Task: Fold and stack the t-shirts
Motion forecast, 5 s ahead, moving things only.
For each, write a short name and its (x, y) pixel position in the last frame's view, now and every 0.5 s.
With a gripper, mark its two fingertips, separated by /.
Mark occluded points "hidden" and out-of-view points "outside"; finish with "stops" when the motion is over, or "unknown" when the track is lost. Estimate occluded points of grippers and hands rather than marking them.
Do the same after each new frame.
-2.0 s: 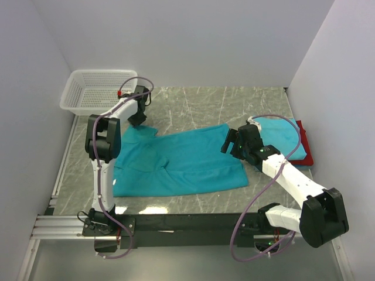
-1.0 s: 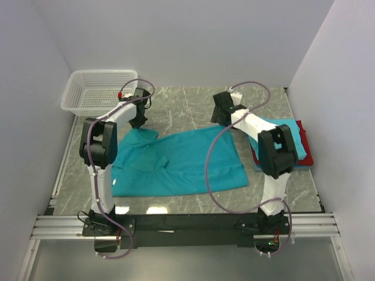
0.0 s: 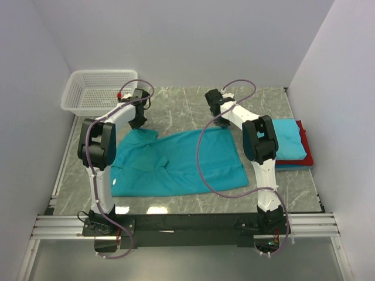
teal t-shirt: (178, 164) (178, 164) (178, 165) (178, 168) (178, 170) (178, 172) (180, 173) (180, 173) (181, 173) (186, 170) (198, 164)
robot's left gripper: (137, 128)/(137, 128) (136, 128)/(136, 128) (134, 136)/(134, 136) (129, 148)/(129, 148) (126, 153)/(126, 153) (125, 157)/(125, 157) (123, 175)/(125, 174) (120, 183)/(133, 167) (132, 172)/(146, 157) (145, 160)/(158, 147) (181, 127)/(195, 119)
robot's right gripper: (225, 126)/(226, 126) (226, 126)/(226, 126) (228, 129)/(228, 129) (230, 137)/(230, 137) (231, 138)/(231, 138) (234, 144)/(234, 144) (230, 160)/(239, 162) (228, 159)/(244, 163) (214, 153)/(230, 156) (213, 168)/(229, 170) (202, 194)/(217, 191)

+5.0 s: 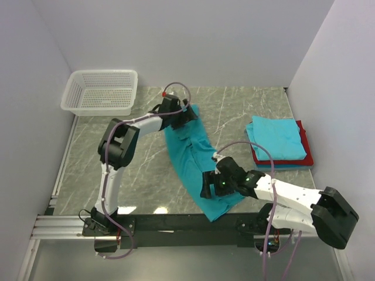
teal t-shirt: (199, 163) (193, 154) (186, 149) (186, 149) (186, 149) (186, 149) (186, 149) (186, 149) (186, 152) (184, 146) (182, 136)
robot's left gripper: (183, 126)/(197, 118) (187, 113)/(201, 106) (172, 106)/(186, 99) (178, 128)/(195, 126) (172, 196)/(188, 195) (178, 204)/(188, 203) (186, 204)/(186, 204) (185, 204)/(185, 204) (180, 206)/(180, 206) (180, 191)/(180, 191) (176, 158)/(176, 158)
robot's right gripper: (200, 196)/(215, 193) (177, 204)/(190, 197) (173, 188)/(188, 180) (207, 166)/(225, 167) (215, 173)/(233, 176) (215, 180)/(231, 183) (216, 184)/(230, 186) (218, 186)/(224, 187) (219, 193)/(219, 193) (214, 176)/(214, 176) (206, 146)/(206, 146)

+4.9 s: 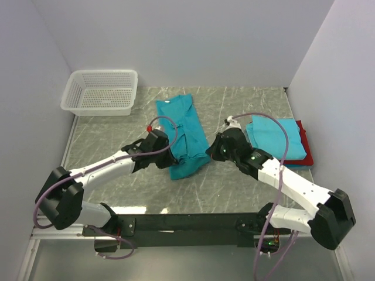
teal t-shirt: (182, 136) (184, 133) (183, 131) (183, 130) (183, 129) (183, 129) (183, 129) (183, 129) (183, 129) (183, 128) (184, 132)
robot's left gripper: (177, 163)/(177, 163) (171, 148)/(171, 148) (167, 139)/(167, 139) (166, 135)/(166, 135) (163, 136)/(169, 133) (157, 134)/(174, 127) (159, 134)/(175, 128) (161, 169)/(178, 163) (165, 167)/(174, 164) (175, 163)/(175, 163) (173, 165)/(173, 165)
robot's right gripper: (207, 151)/(207, 151) (204, 134)/(204, 134) (199, 125)/(199, 125) (198, 122)/(198, 122) (195, 122)/(199, 123) (190, 119)/(205, 123) (197, 126)/(213, 129) (204, 145)/(219, 149) (206, 149)/(218, 152) (208, 151)/(215, 153) (212, 153)/(212, 153)

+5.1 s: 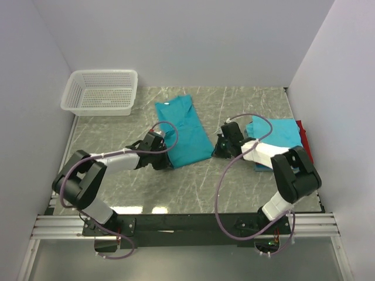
teal t-shirt: (184, 132) (190, 150) (191, 147) (193, 140) (188, 133) (187, 128) (185, 126) stops
robot's left gripper: (173, 167)/(173, 167) (174, 184)/(174, 184) (173, 161)/(173, 161) (168, 135)/(168, 135) (163, 123)/(163, 123) (165, 117)/(165, 117) (161, 115)/(165, 113) (151, 115)/(167, 108) (168, 131)/(182, 124) (169, 138)/(183, 131) (159, 118)/(175, 111)
robot's right gripper: (213, 154)/(213, 154) (218, 175)/(218, 175) (220, 152)/(220, 152) (217, 128)/(217, 128) (210, 114)/(210, 114) (207, 109)/(207, 109) (203, 106)/(212, 109) (201, 107)/(214, 111) (188, 122)/(200, 126) (189, 128)/(201, 133) (195, 120)/(208, 123)

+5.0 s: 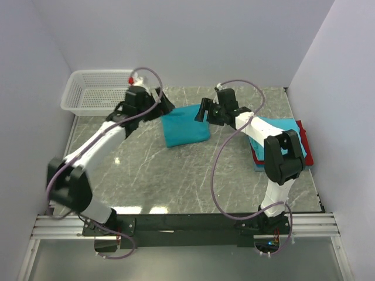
teal t-shirt: (185, 125) (184, 125) (184, 126) (182, 128) (192, 140) (213, 150) (237, 148) (255, 144) (259, 140) (266, 136) (271, 135)
robot's left gripper: (157, 113)/(174, 107) (132, 113)/(150, 105) (133, 136)/(149, 126) (134, 141)/(151, 132) (137, 140)/(153, 131) stops
robot's right gripper: (195, 119)/(209, 122) (196, 114)/(210, 115) (192, 124)/(205, 123) (193, 128)/(195, 128) (197, 143)/(197, 143) (229, 147)/(229, 147) (245, 140)/(245, 140) (258, 133)/(258, 133) (261, 125)/(261, 125) (271, 119)/(271, 119) (282, 119)/(282, 119)

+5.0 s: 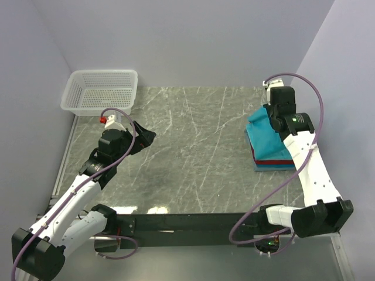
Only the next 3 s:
robot's left gripper: (139, 141)/(154, 133) (139, 141)/(154, 133) (139, 141)/(154, 133) (140, 143)/(155, 135) (140, 143)/(156, 136) (139, 144)/(155, 136) (130, 143)/(145, 133)
robot's right gripper: (282, 119)/(283, 119) (288, 120)/(288, 120) (288, 124)/(288, 124) (282, 127)/(301, 127) (278, 118)/(298, 122) (266, 127)/(285, 134) (263, 130)/(281, 136)

